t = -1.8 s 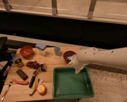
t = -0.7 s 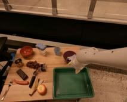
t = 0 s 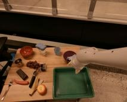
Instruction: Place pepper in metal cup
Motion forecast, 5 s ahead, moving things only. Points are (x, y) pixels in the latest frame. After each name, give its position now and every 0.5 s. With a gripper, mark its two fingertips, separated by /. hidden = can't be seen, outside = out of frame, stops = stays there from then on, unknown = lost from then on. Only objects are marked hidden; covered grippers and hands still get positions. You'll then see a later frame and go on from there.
robot's right gripper: (69, 64)/(79, 72) (60, 66)/(71, 70) (47, 67)/(59, 69) (30, 77)/(43, 74) (24, 83)/(38, 78) (21, 80)/(34, 73) (16, 76)/(27, 68) (17, 79)/(29, 72) (17, 80)/(28, 72) (12, 80)/(23, 73) (12, 81)/(23, 74)

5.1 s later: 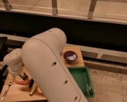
robot's right gripper: (12, 82)/(23, 74) (17, 86)/(28, 78) (20, 86)/(31, 78) (20, 85)/(31, 78) (18, 84)/(28, 77) (19, 87)/(29, 79) (19, 86)/(29, 79) (20, 83)/(22, 82) (18, 85)/(23, 82) (18, 86)/(24, 81) (23, 78)/(24, 77)

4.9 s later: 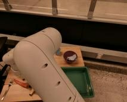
red chili pepper: (21, 84) (21, 84) (21, 84) (21, 84) (21, 84) (21, 84) (21, 84) (20, 85) (20, 83) (21, 71) (23, 64)
robot's right gripper: (23, 78)/(24, 78) (21, 81)/(27, 77) (15, 87)/(29, 78) (16, 88)/(30, 78) (15, 89)/(29, 79) (14, 91)/(27, 82) (18, 89)/(23, 85) (20, 87)/(21, 87) (21, 84)/(22, 84) (23, 71)/(24, 70) (27, 63)/(28, 62)

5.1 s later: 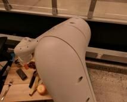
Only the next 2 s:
red chili pepper: (23, 62) (22, 61) (15, 57) (16, 55) (17, 54)
robot's right gripper: (27, 63)/(28, 62) (26, 62)/(26, 62) (18, 58)/(19, 57) (19, 54)/(20, 53) (20, 55)/(21, 54)

